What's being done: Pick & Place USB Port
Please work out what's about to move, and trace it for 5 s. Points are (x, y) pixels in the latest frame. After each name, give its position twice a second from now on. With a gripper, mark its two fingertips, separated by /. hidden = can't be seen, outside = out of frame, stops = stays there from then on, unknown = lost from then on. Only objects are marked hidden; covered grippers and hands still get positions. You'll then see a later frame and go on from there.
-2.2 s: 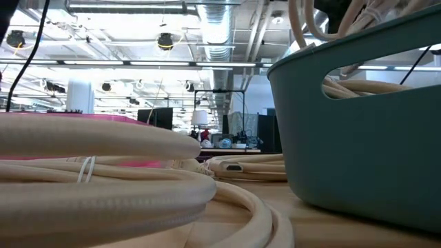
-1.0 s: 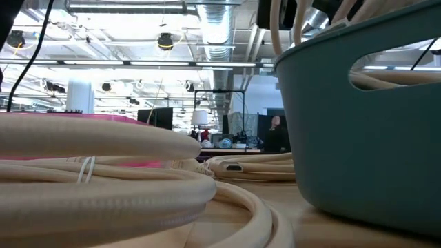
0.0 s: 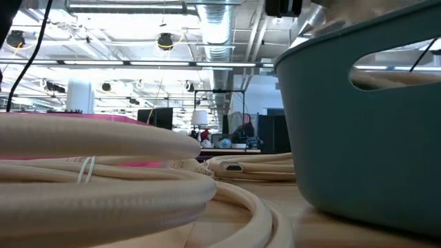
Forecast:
coiled beige cable: (373, 47) (393, 56) stops
robot's left gripper: outside outside outside outside outside outside outside outside (149, 40)/(149, 40) (155, 71)/(155, 71) (142, 71)/(142, 71)
robot's right gripper: (325, 41)/(330, 42) (327, 42)/(332, 43) (325, 33)/(328, 36) outside/(334, 3) outside outside outside outside (308, 8)/(308, 15) (313, 11)/(313, 17) (316, 14)/(315, 20)

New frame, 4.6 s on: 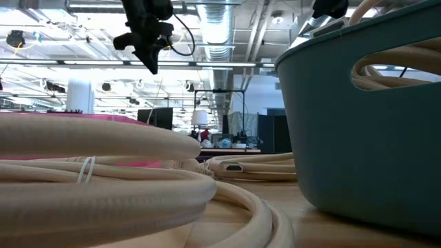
robot's left gripper: (155, 74)/(155, 74) (143, 67)/(144, 66) (141, 67)/(141, 67) (107, 69)/(107, 69) (112, 86)/(112, 86) (123, 102)/(116, 104) (125, 119)/(116, 122) (121, 129)/(113, 133) (126, 125)/(125, 125) (148, 102)/(148, 102) (158, 98)/(158, 98)
robot's right gripper: (314, 11)/(313, 17) (316, 14)/(315, 20) (315, 16)/(315, 22) (315, 16)/(315, 22) (313, 18)/(314, 23) (313, 18)/(314, 23) (307, 15)/(308, 20) (305, 14)/(306, 19) (305, 14)/(306, 20) (305, 19)/(307, 25) (305, 20)/(307, 25)

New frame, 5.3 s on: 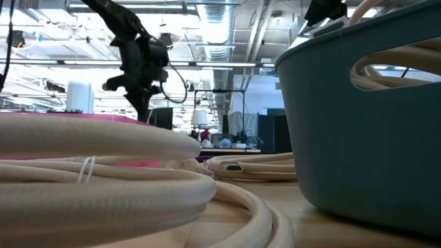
robot's left gripper: (145, 117)/(145, 117) (141, 127)/(141, 127) (155, 130)/(155, 130) (151, 136)/(149, 137) (143, 144)/(135, 145) (136, 150)/(129, 152) (157, 142)/(151, 145) (146, 149)/(139, 152) (137, 156)/(129, 158) (129, 157)/(129, 157) (139, 131)/(138, 131)

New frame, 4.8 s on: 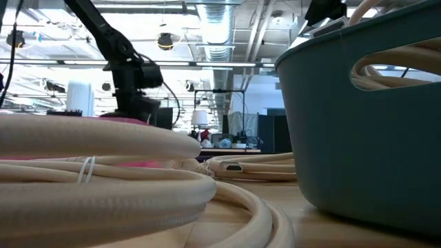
bundled grey USB cable: hidden (141, 99) (150, 50) (137, 44) (107, 76) (85, 105) (81, 121) hidden hidden hidden hidden
robot's left gripper: (135, 144)/(134, 144) (142, 106)/(141, 107) (150, 43)/(151, 43) (149, 37)/(150, 36) (123, 70)/(124, 69) (86, 110)/(87, 109) (89, 126)/(96, 124) (87, 122)/(95, 118) (148, 54)/(151, 45) outside outside

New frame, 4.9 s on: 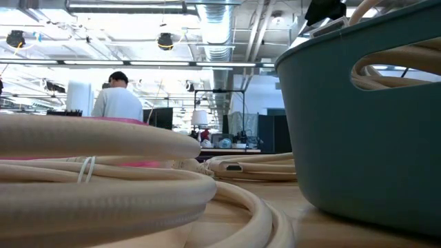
coiled beige cable: (254, 167) (254, 167) (254, 167) (254, 167) (254, 167) (256, 165) (259, 163) (259, 82) (287, 8) (331, 4) (358, 10)
robot's right gripper: (306, 20)/(307, 25) (301, 19)/(302, 25) (277, 11)/(284, 23) (269, 58)/(281, 64) (265, 120)/(279, 117) (275, 171)/(283, 163) (280, 168)/(281, 167) (266, 94)/(268, 94) (296, 18)/(298, 19) (356, 23)/(357, 24) outside

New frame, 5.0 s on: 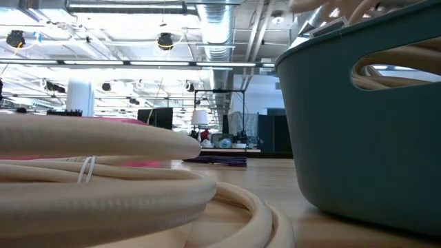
coiled beige cable: (393, 56) (394, 64) stops
coiled beige cable: (358, 10) (389, 29) (403, 38) stops
robot's right gripper: outside outside outside (370, 4)/(379, 17) (272, 10)/(281, 22) (229, 70)/(242, 75) (229, 136)/(245, 134) (216, 135)/(231, 135) (214, 135)/(229, 135) (212, 153)/(227, 152) (221, 164)/(225, 163)

